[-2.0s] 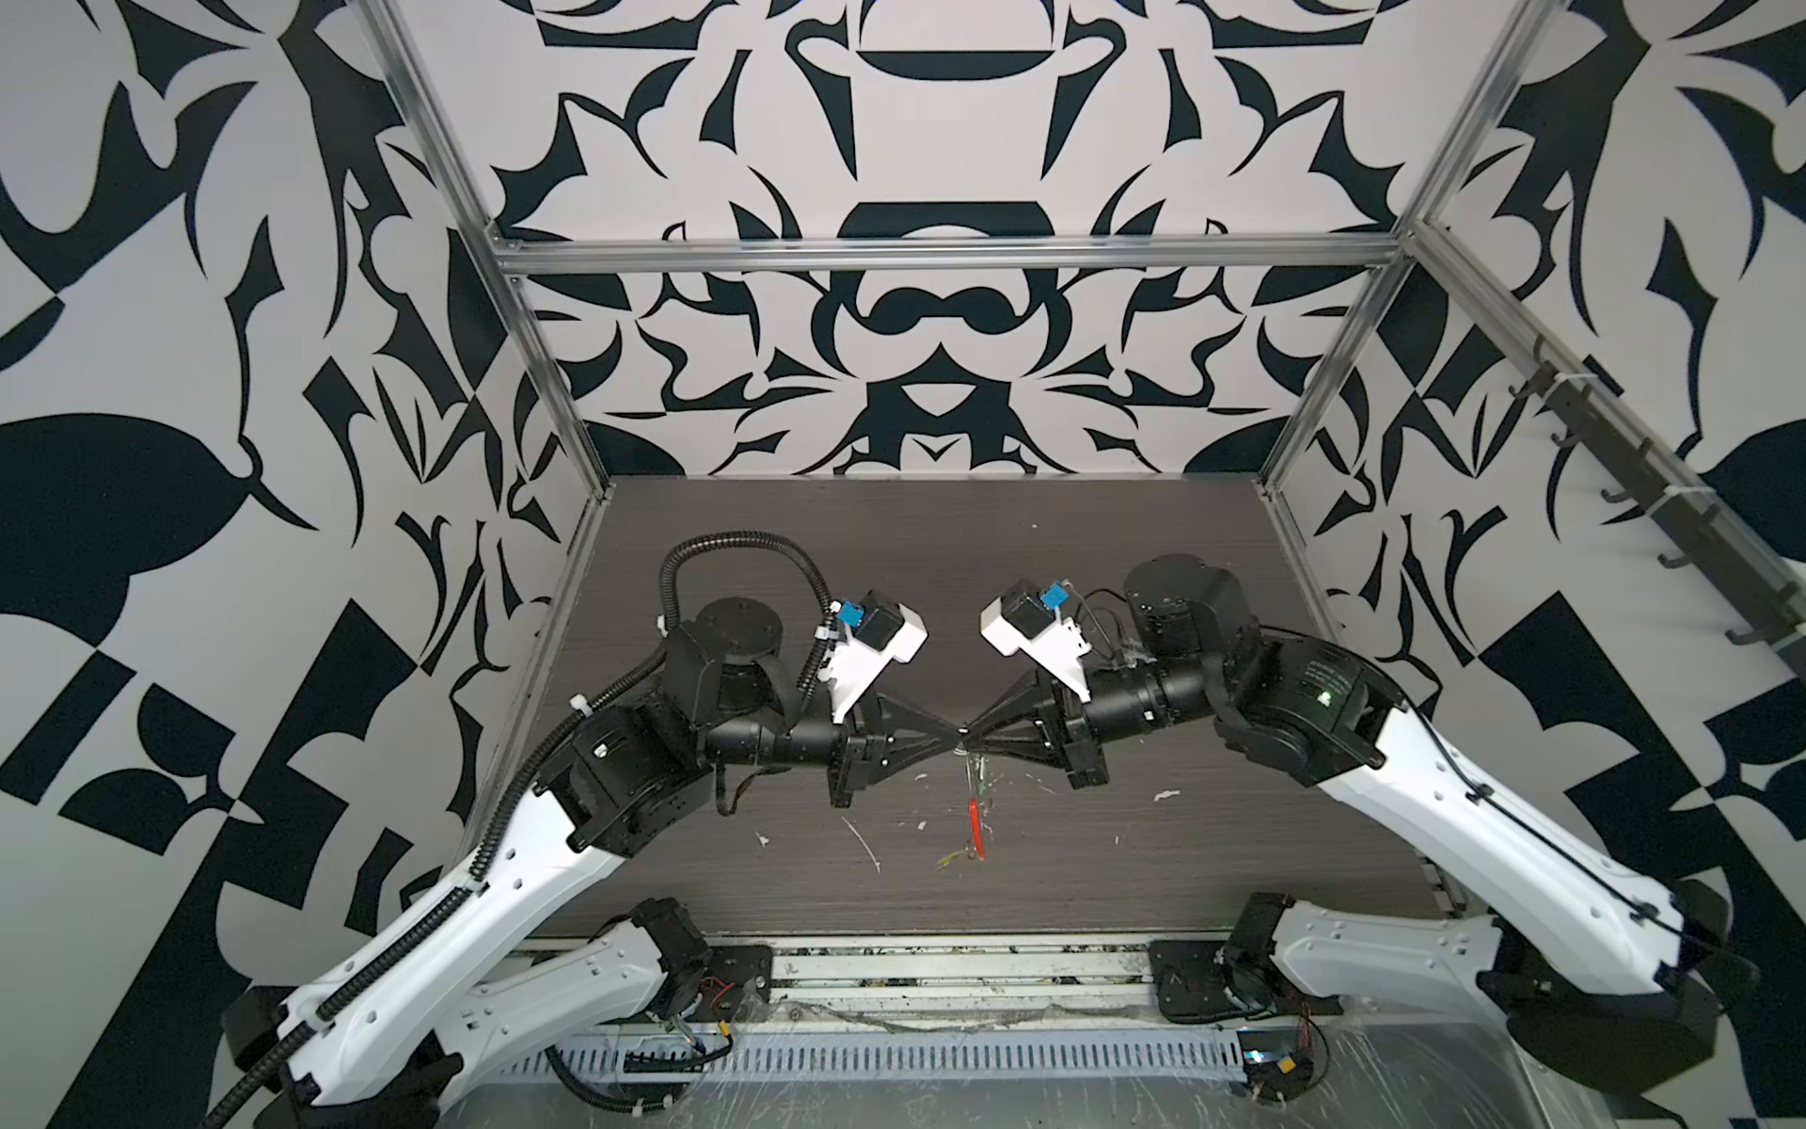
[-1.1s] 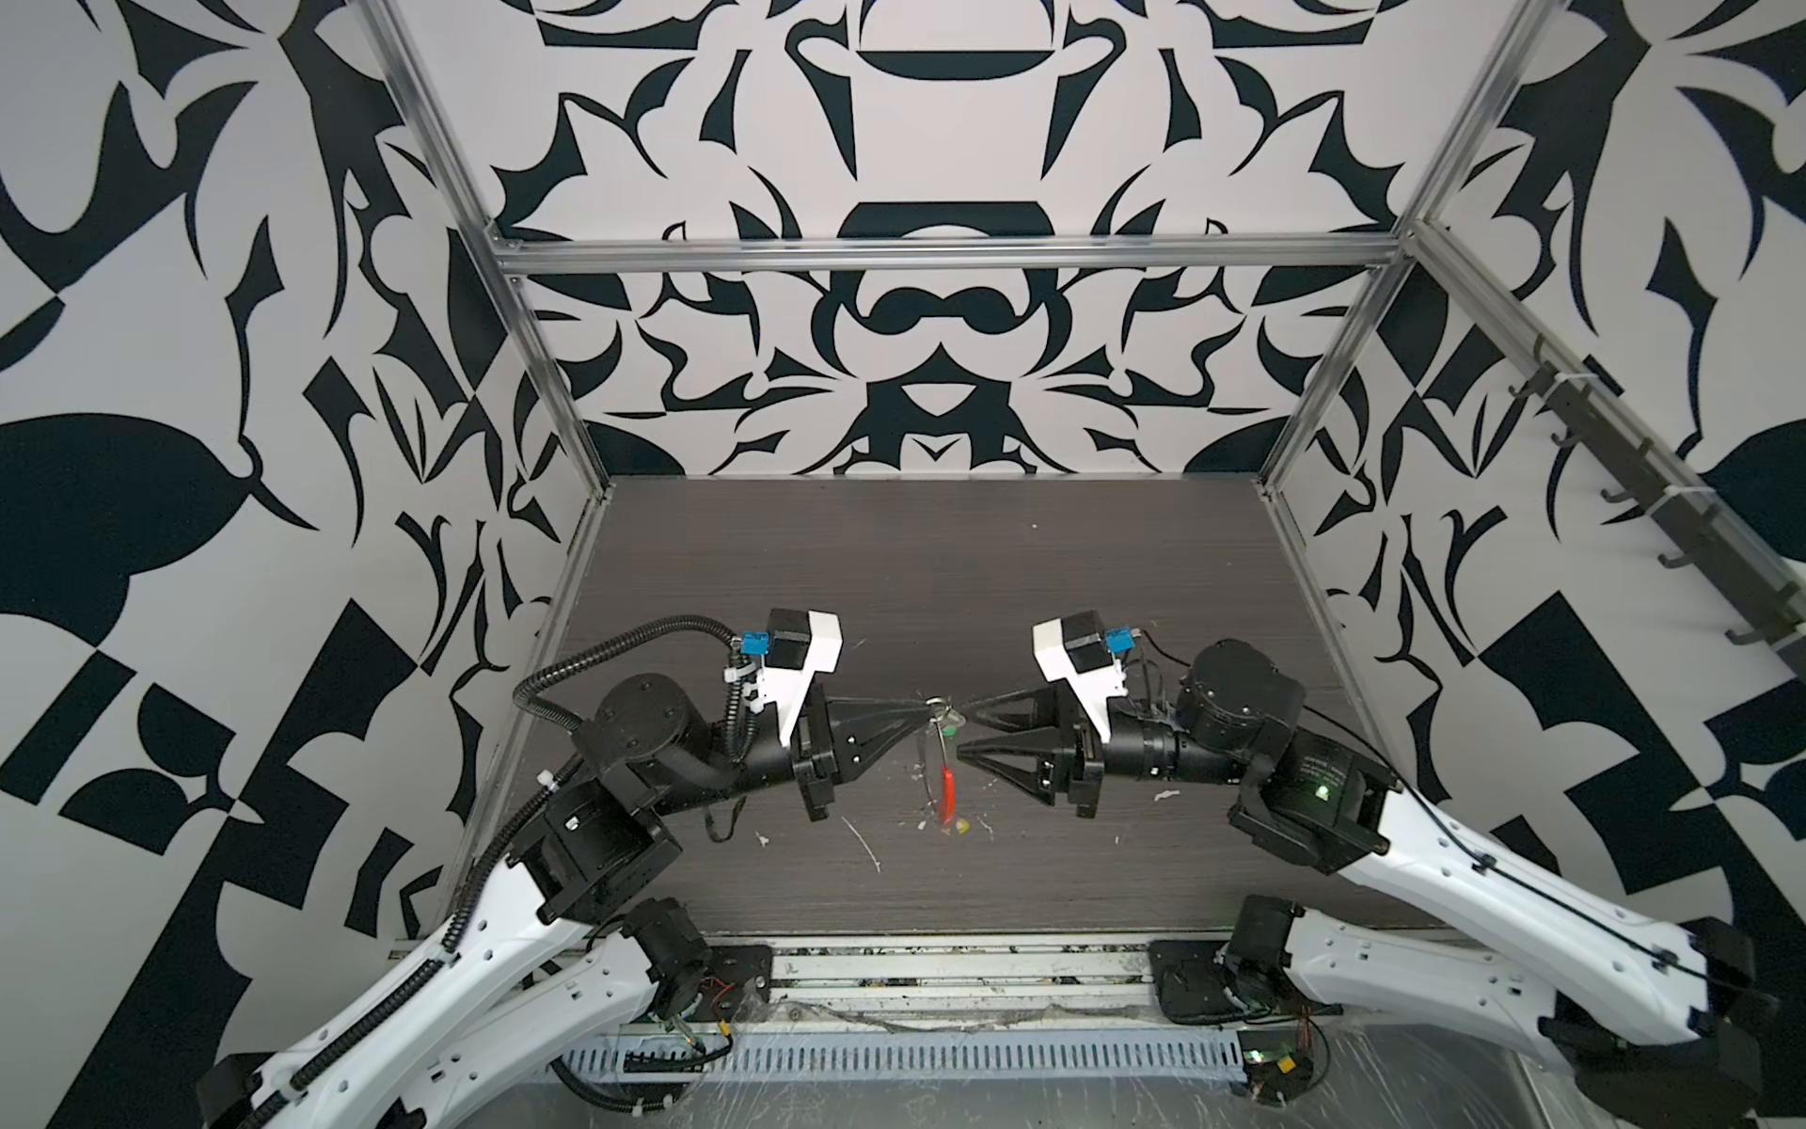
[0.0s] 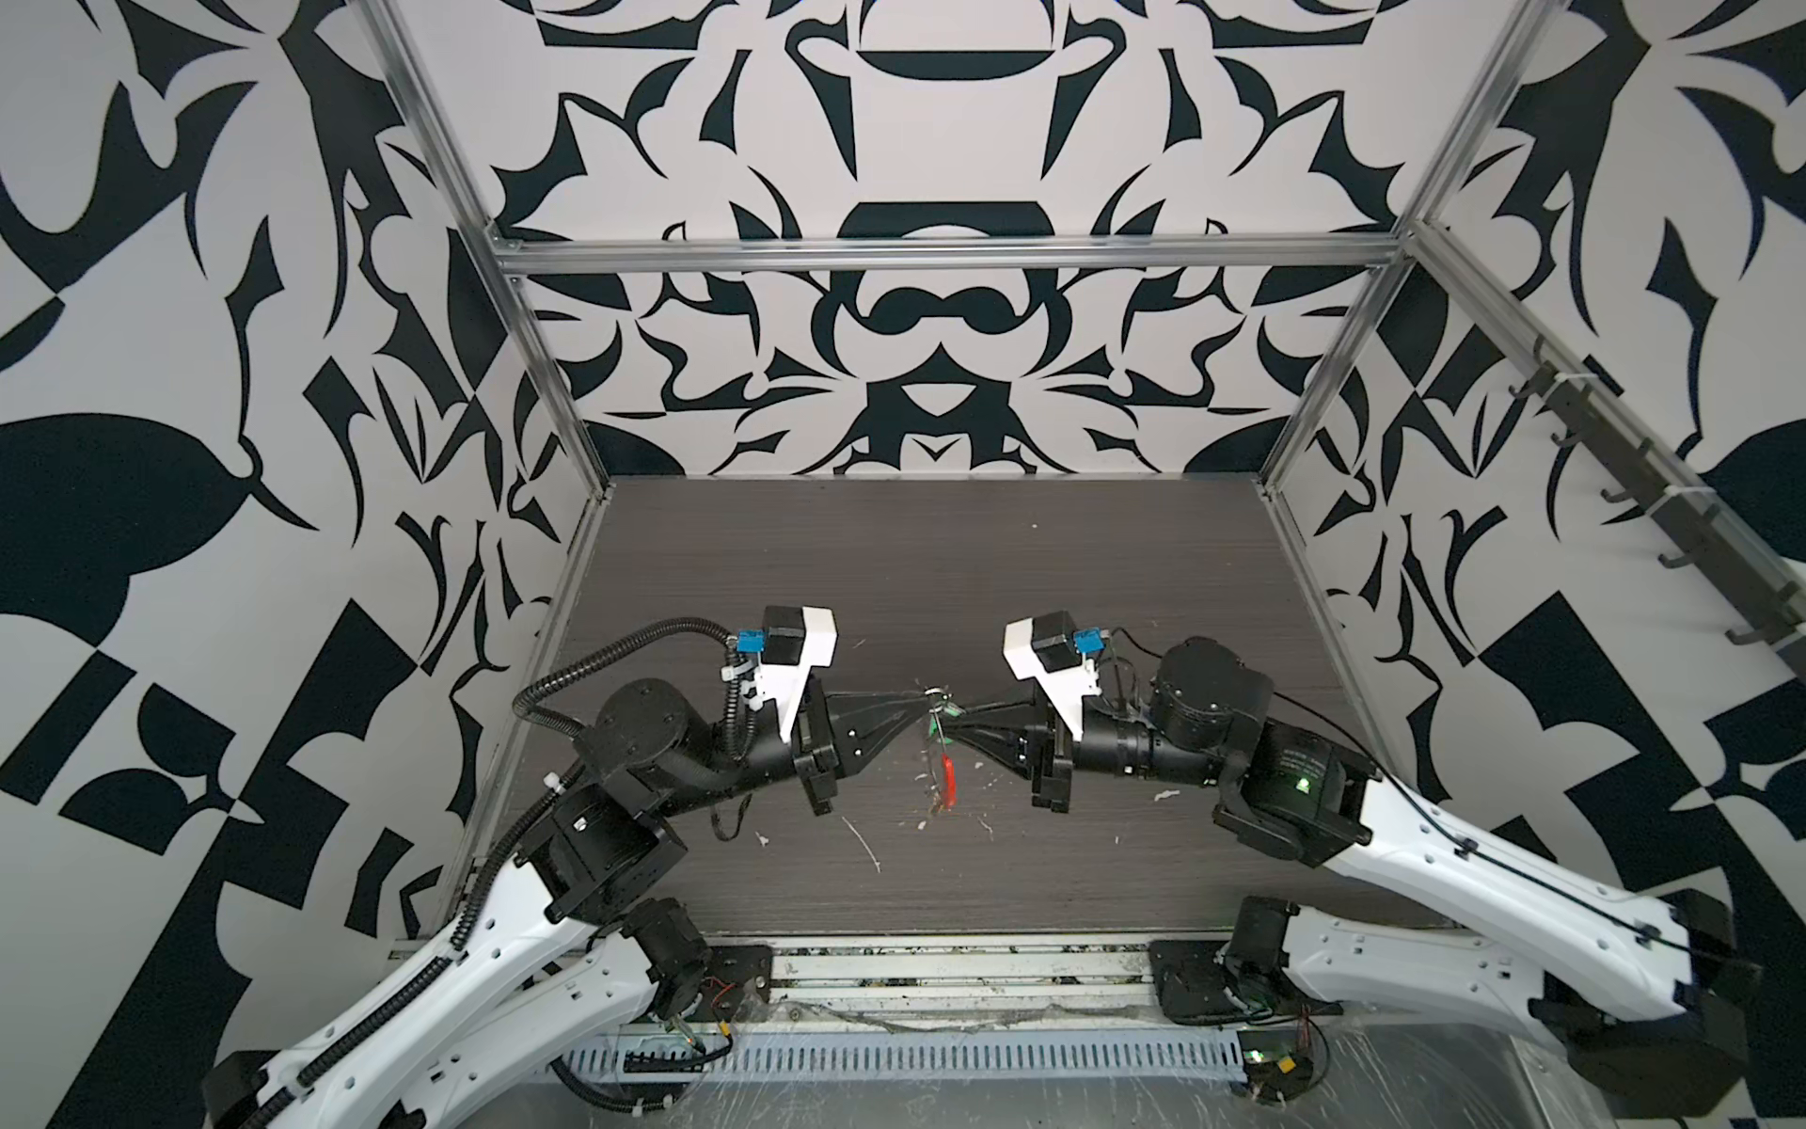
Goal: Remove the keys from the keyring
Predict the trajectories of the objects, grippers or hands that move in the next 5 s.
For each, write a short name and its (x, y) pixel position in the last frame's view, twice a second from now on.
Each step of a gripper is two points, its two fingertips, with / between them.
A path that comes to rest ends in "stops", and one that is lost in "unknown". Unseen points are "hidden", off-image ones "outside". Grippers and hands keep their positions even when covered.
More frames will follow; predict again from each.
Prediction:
large metal keyring with red handle: (940, 756) (921, 762) (902, 768) (924, 759) (911, 781) (925, 779) (935, 779) stops
green-capped key: (937, 720) (927, 727) (918, 734) (936, 734) (932, 745) (936, 743) (946, 746) stops
yellow-capped key: (928, 810) (899, 823) (870, 836) (940, 803) (871, 841) (916, 830) (924, 831) (933, 832) (946, 832) (962, 828) (926, 831)
robot's left gripper: (927, 701)/(928, 701) (922, 695)/(923, 696) (927, 695)/(927, 695) (916, 704)/(916, 705) (922, 718)/(922, 719) (923, 721)/(923, 722) (926, 719)/(926, 719) (912, 705)/(922, 736) (936, 718)/(946, 743) stops
robot's right gripper: (940, 726)/(941, 723) (916, 741)/(917, 738) (899, 739)/(900, 736) (951, 769)/(957, 734) (949, 743)/(957, 705) (932, 728)/(937, 705) (932, 727)/(932, 725) (958, 724)/(959, 722) (959, 737)/(959, 735) stops

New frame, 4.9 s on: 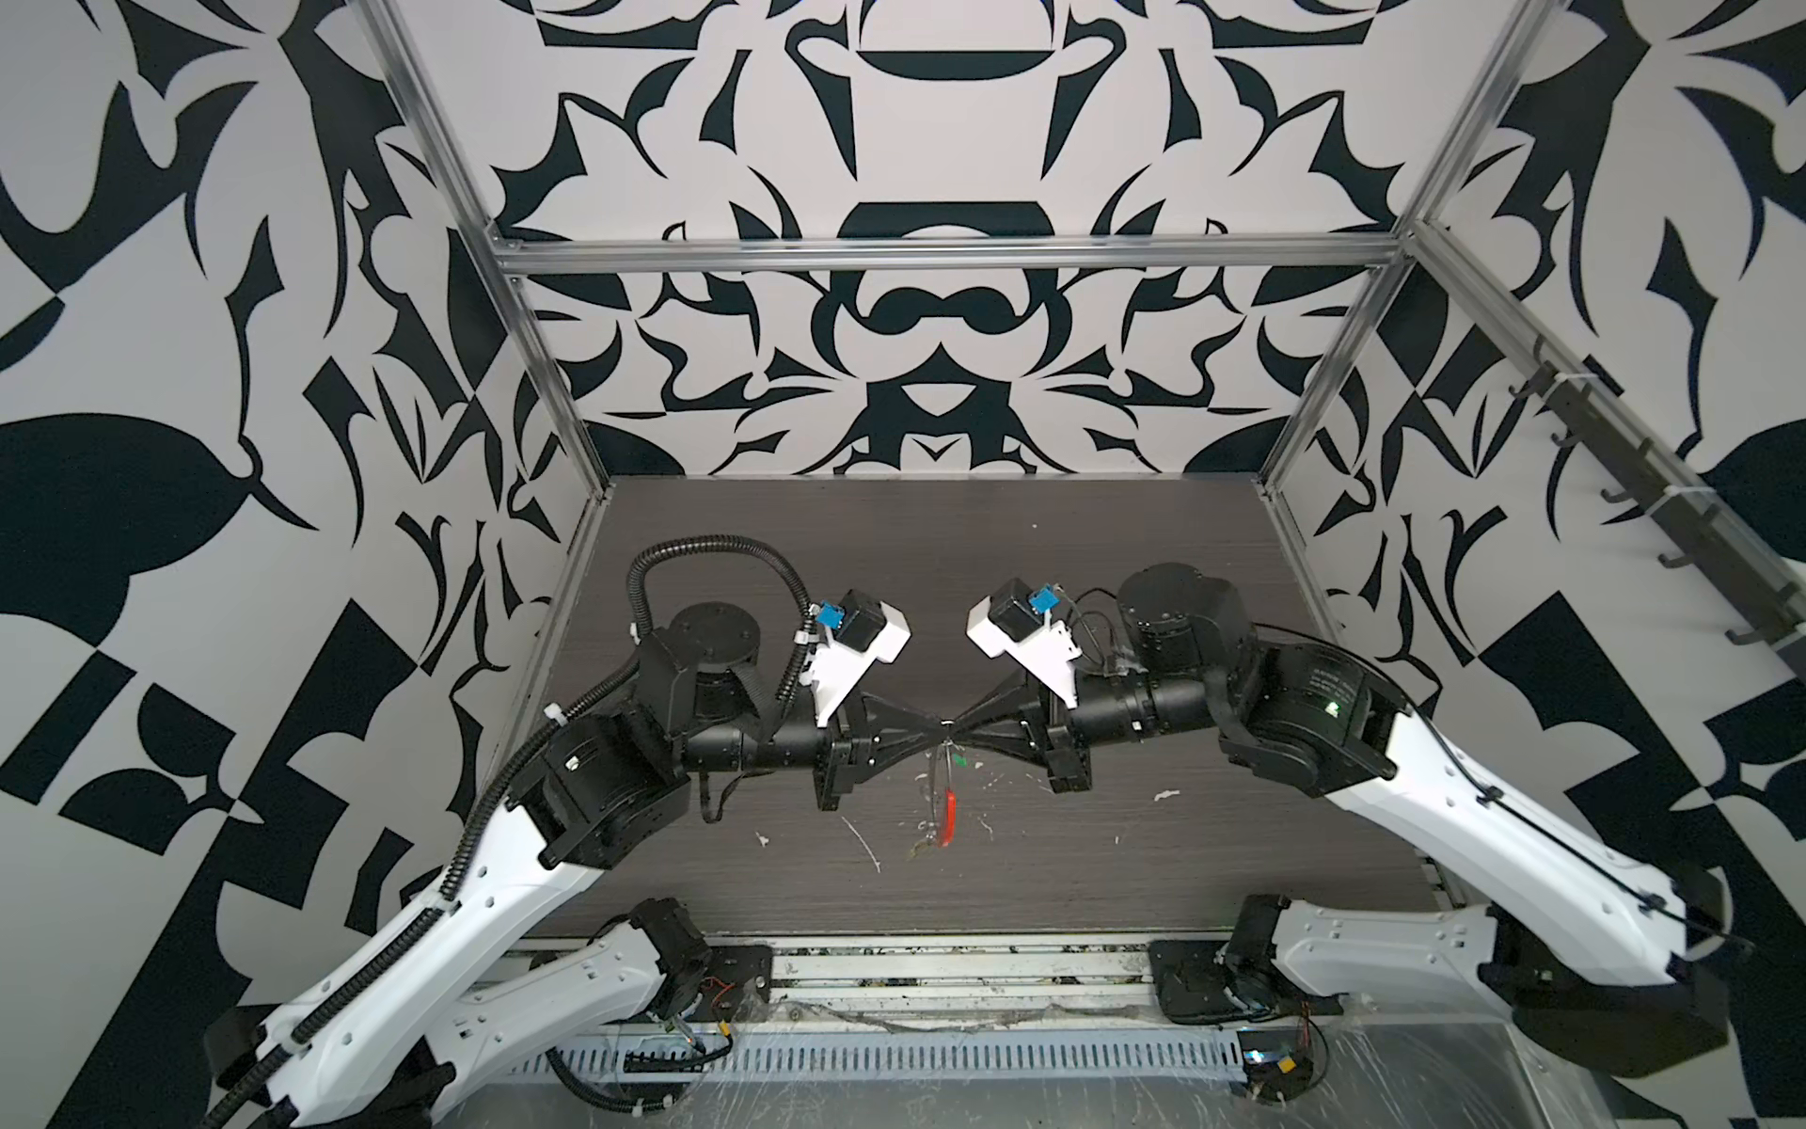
large metal keyring with red handle: (943, 790) (939, 779) (945, 769) (936, 773) (912, 776) (896, 770) (881, 763) (874, 756) (878, 755) (887, 756) (881, 735)
yellow-capped key: (926, 833) (926, 825) (948, 819) (930, 823) (916, 829) (887, 842) (856, 855) (840, 845) (856, 835) (891, 831) (888, 806)
robot's left gripper: (945, 733)/(945, 734) (923, 730)/(923, 731) (930, 718)/(931, 719) (931, 720)/(931, 721) (922, 712)/(922, 713) (923, 706)/(923, 707) (903, 693)/(903, 694) (876, 690)/(876, 691) (880, 691)/(880, 691) (876, 689)/(876, 689) (866, 674)/(866, 675)
robot's right gripper: (950, 737)/(950, 735) (964, 742)/(971, 707) (950, 746)/(957, 699) (938, 727)/(940, 714) (924, 737)/(924, 733) (896, 763)/(896, 759) (967, 737)/(967, 734) (1022, 713)/(1025, 713) (1030, 740)/(1032, 740) (1015, 738)/(1044, 739) (1012, 692)/(1046, 679)

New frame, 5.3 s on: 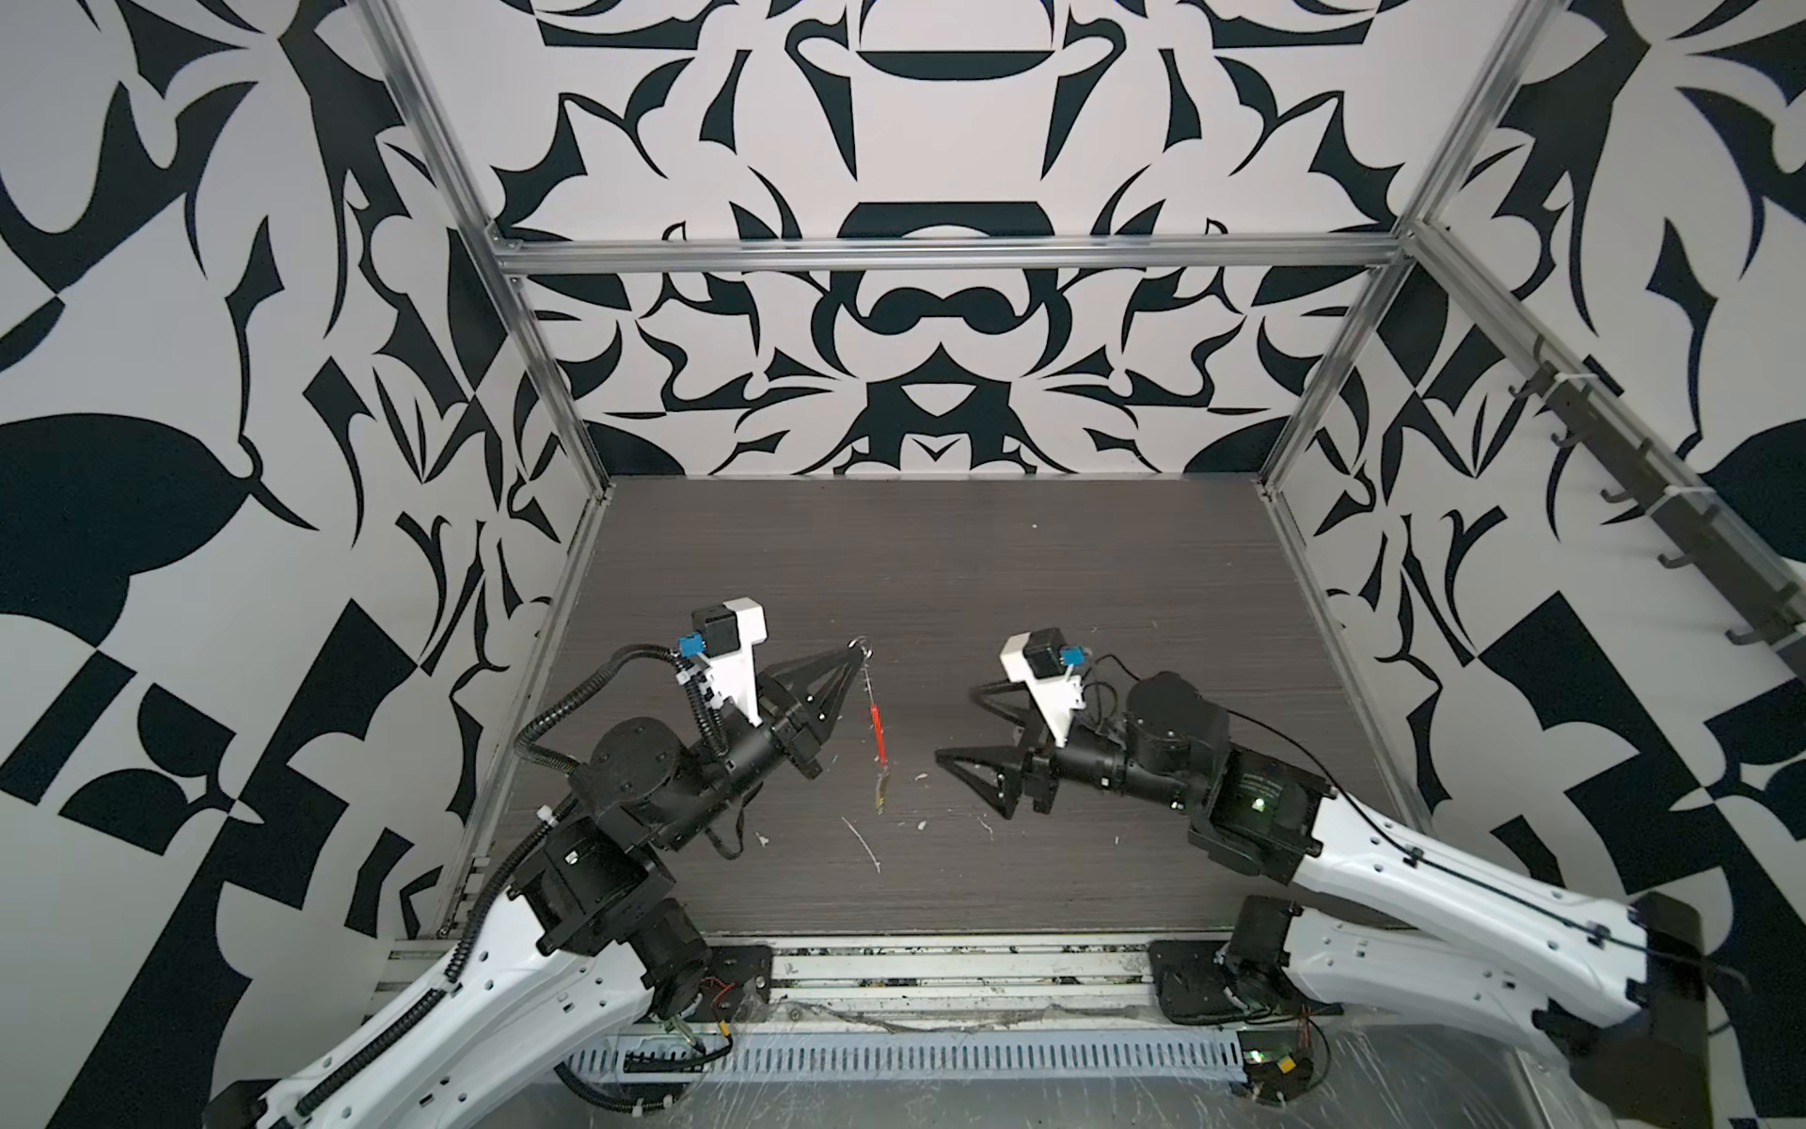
large metal keyring with red handle: (875, 720) (866, 703) (909, 694) (951, 649) (951, 686) (951, 688) (933, 665) (906, 637) stops
yellow-capped key: (880, 787) (841, 776) (889, 720) (928, 692) (928, 765) (960, 776) (963, 754) (944, 717) (937, 711) stops
robot's left gripper: (861, 652)/(861, 652) (867, 643)/(867, 643) (874, 644)/(875, 645) (848, 641)/(889, 670) (879, 675)/(912, 711) (917, 697)/(926, 708) (910, 669)/(913, 670) (882, 642)/(885, 641) stops
robot's right gripper: (940, 750)/(971, 694) (877, 749)/(921, 671) (888, 680)/(893, 674) (953, 633)/(956, 630) (962, 669)/(963, 666) (960, 676)/(960, 673) (970, 655)/(980, 635) (958, 697)/(975, 672) (932, 714)/(948, 691) (926, 710)/(935, 695) (929, 704)/(930, 703)

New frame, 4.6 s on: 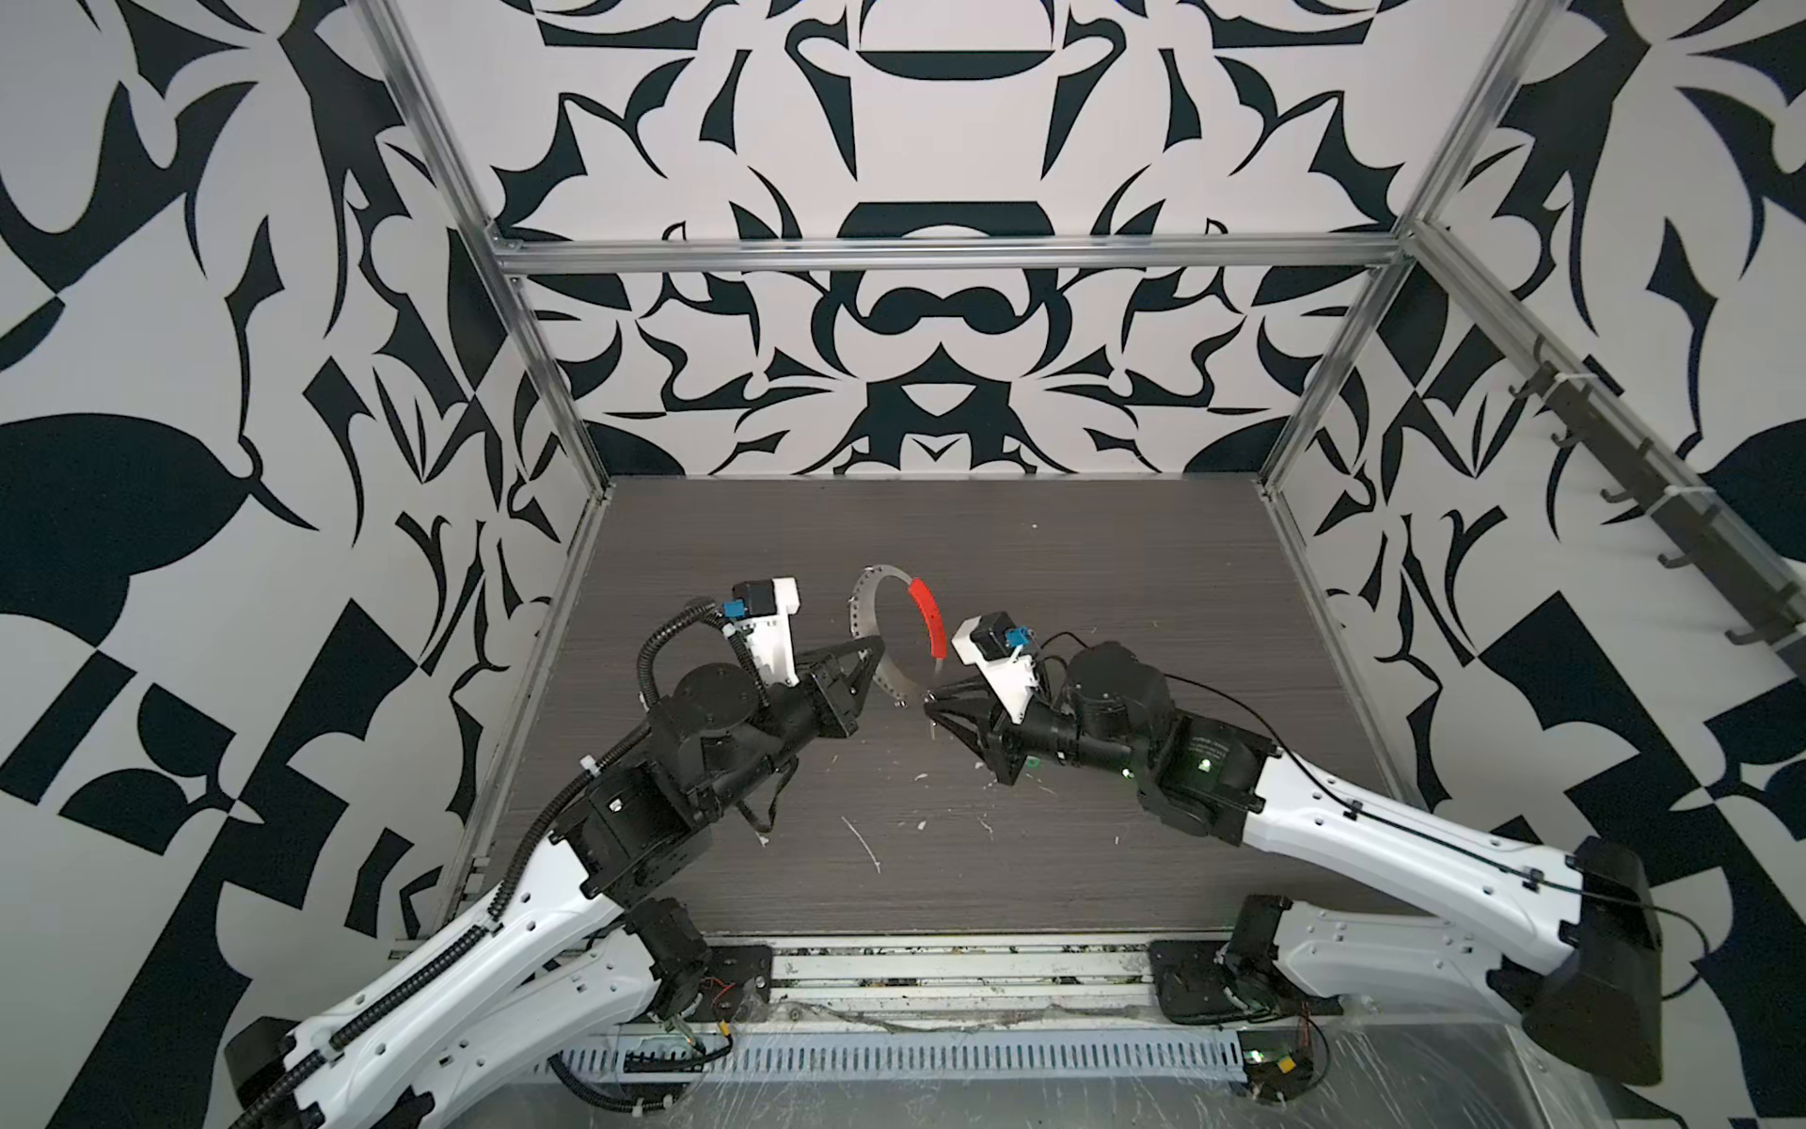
large metal keyring with red handle: (897, 632) (894, 630) (934, 663) (923, 686) (926, 720) (926, 735) (926, 750) (923, 746) (919, 729) (931, 734) (940, 744)
yellow-capped key: (934, 711) (929, 715) (931, 706) (940, 720) (951, 728) (950, 736) (949, 745) (941, 738) (930, 721) (931, 726) (937, 744)
robot's left gripper: (878, 642)/(880, 642) (876, 642)/(879, 642) (852, 646)/(878, 641) (849, 659)/(880, 665) (908, 689)/(926, 715) (937, 711)/(946, 730) (944, 719)/(947, 727) (939, 702)/(940, 703) (911, 674)/(911, 674) (919, 692)/(919, 692) (931, 716)/(931, 716)
robot's right gripper: (926, 710)/(935, 696) (929, 704)/(930, 703) (941, 687)/(941, 686) (944, 704)/(945, 703) (955, 712)/(955, 711) (956, 732)/(956, 730) (954, 729)/(954, 728) (957, 723)/(958, 696) (978, 686)/(985, 658) (963, 704)/(967, 670) (956, 736)/(956, 698)

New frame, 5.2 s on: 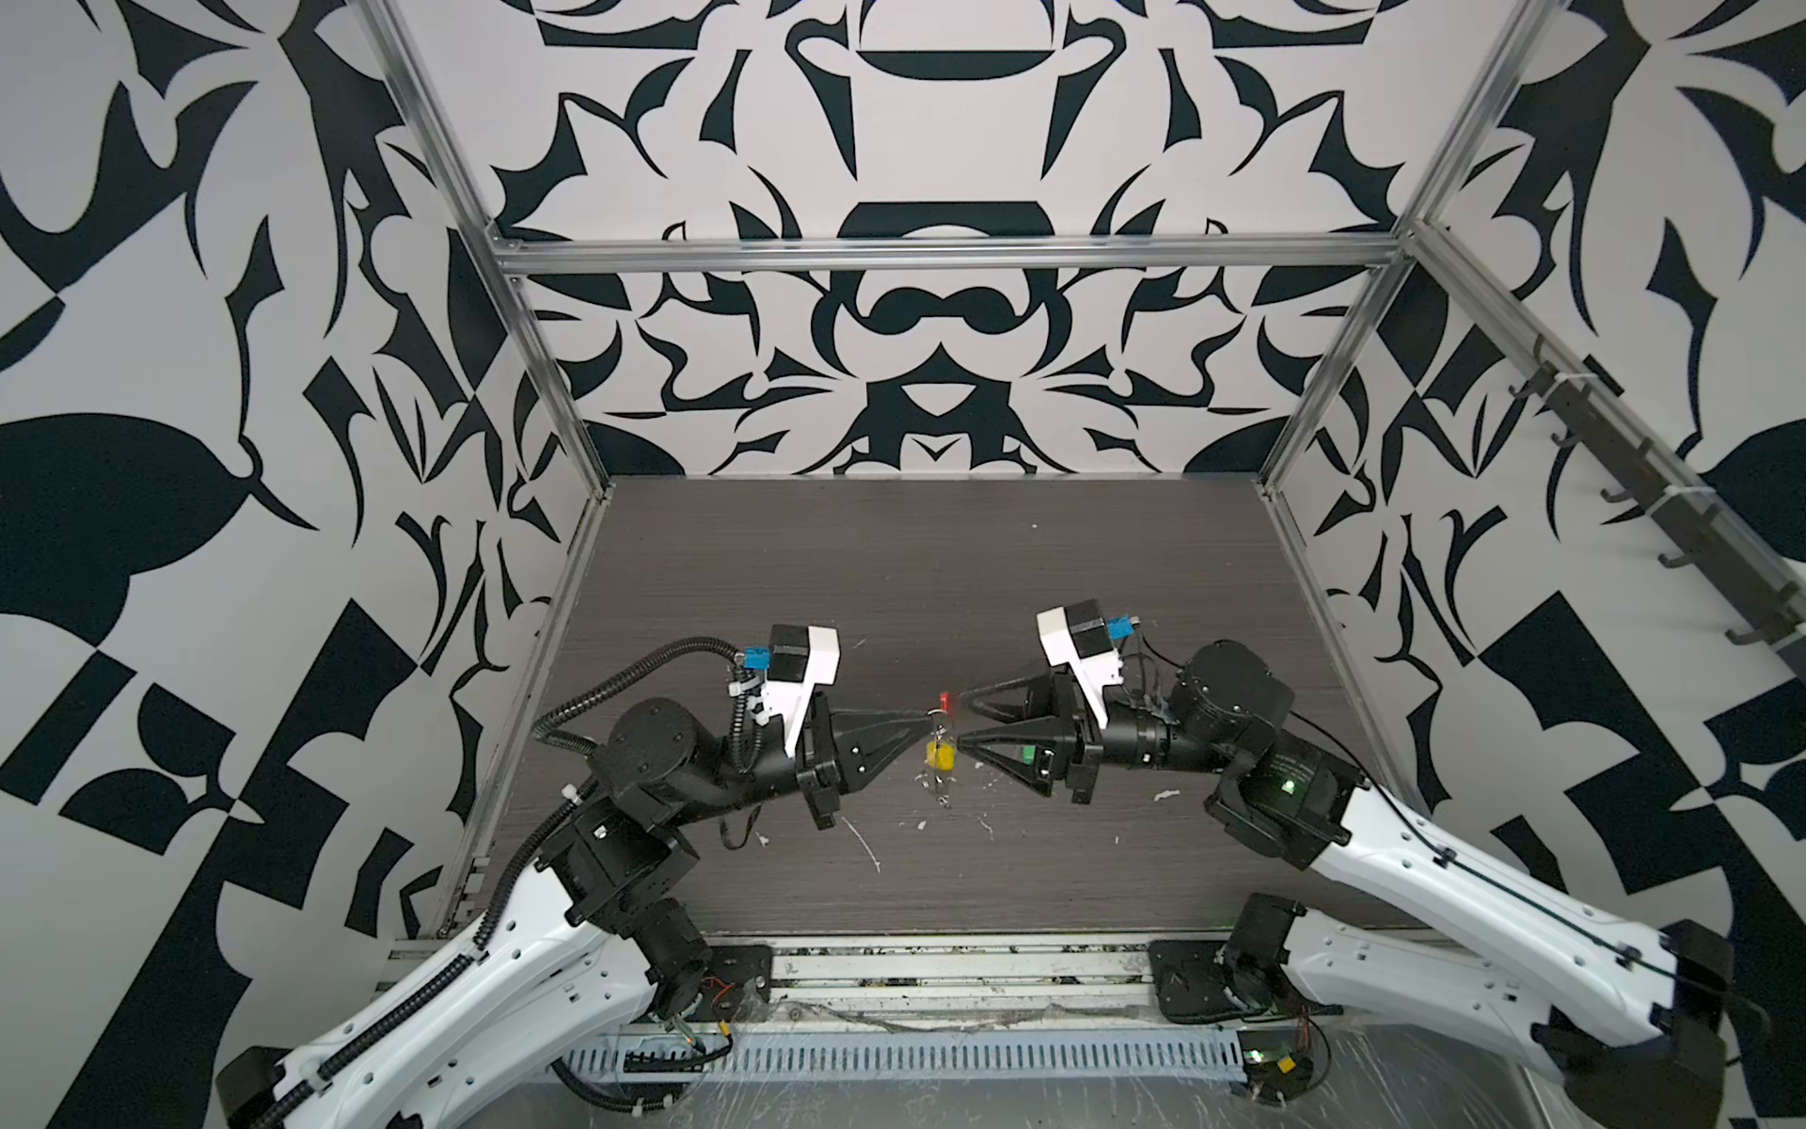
robot's right gripper: (959, 741)/(958, 702) (958, 779)/(956, 740) (939, 786)/(939, 749) (936, 759)/(936, 757) (952, 742)/(953, 739) (957, 732)/(958, 729) (948, 740)/(948, 737) (907, 765)/(907, 762) (956, 780)/(962, 738) (929, 746)/(934, 699) (926, 737)/(923, 703)

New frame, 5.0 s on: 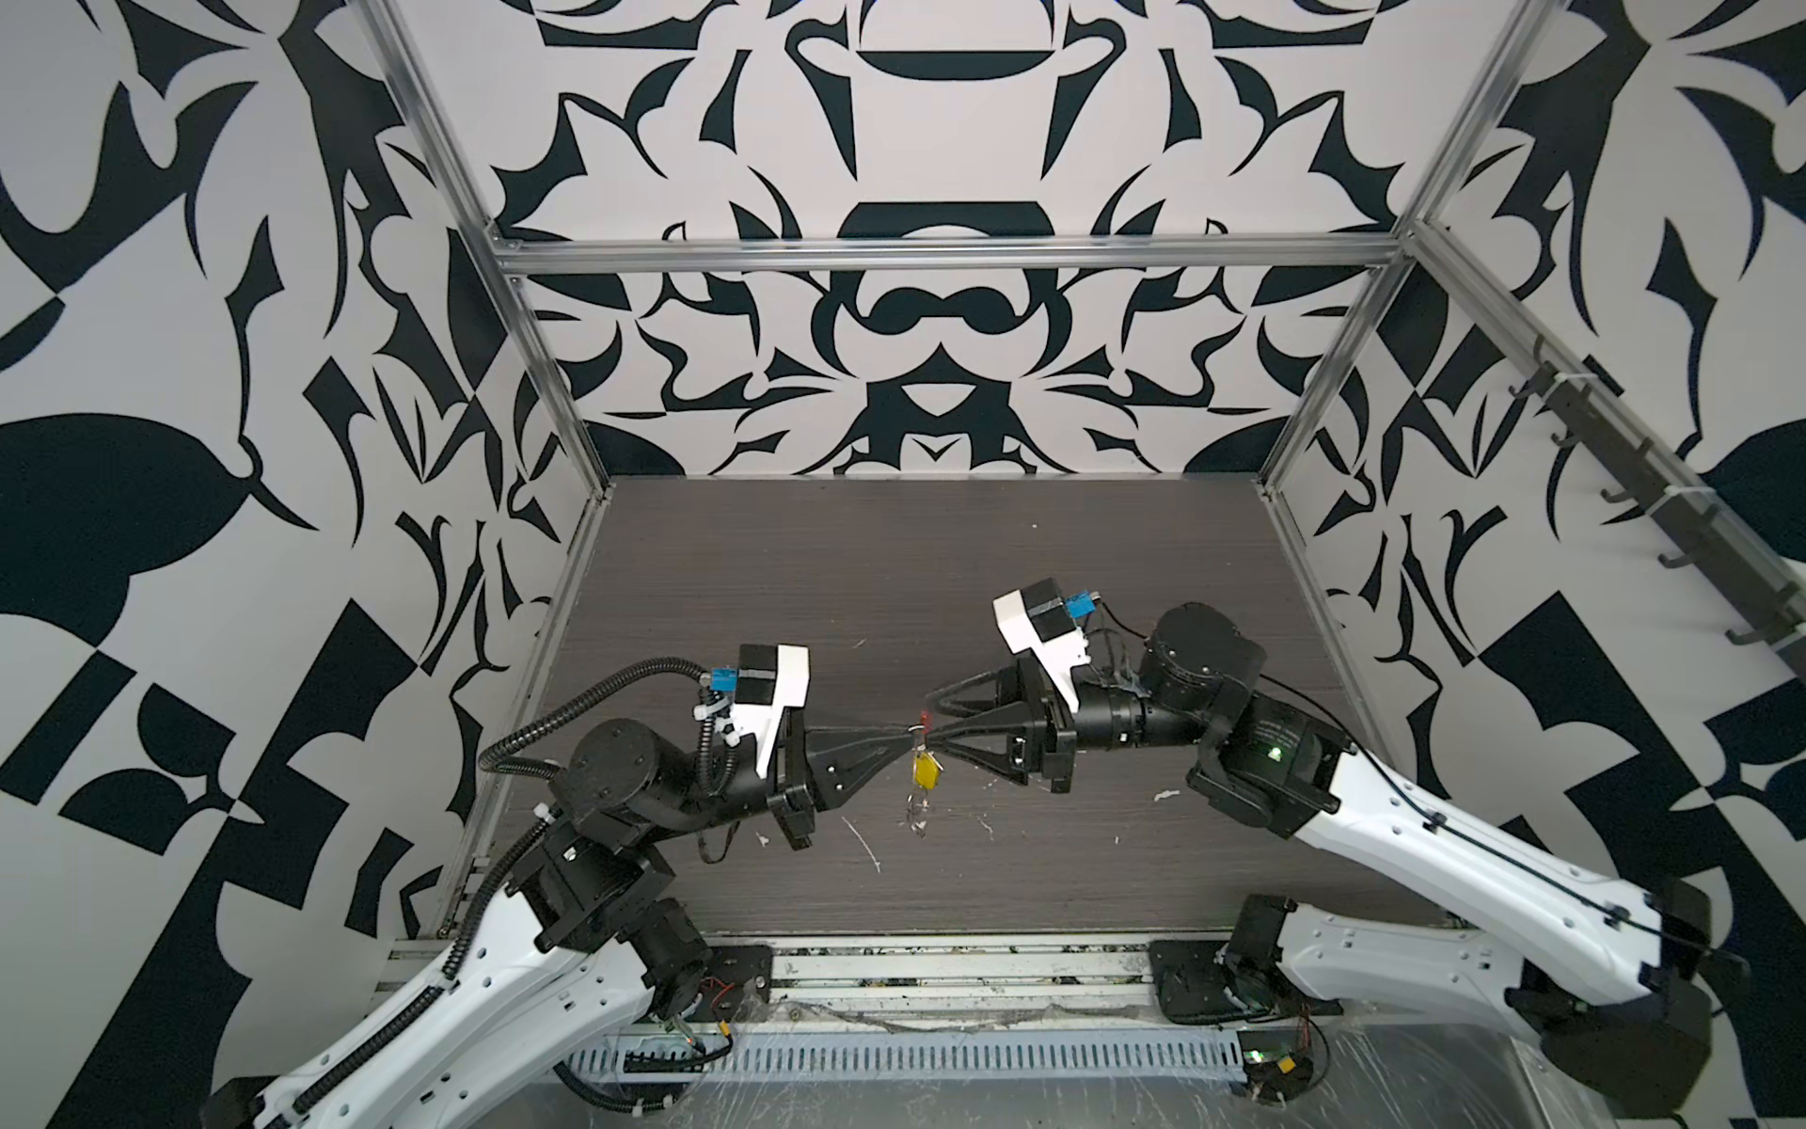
robot's right gripper: (928, 736)/(925, 701) (919, 738)/(917, 730) (925, 743)/(925, 742) (950, 752)/(950, 751) (951, 761)/(951, 760) (952, 758)/(952, 757) (966, 754)/(972, 715) (947, 747)/(946, 703) (940, 750)/(936, 725) (936, 741)/(935, 735) (935, 747)/(935, 746)

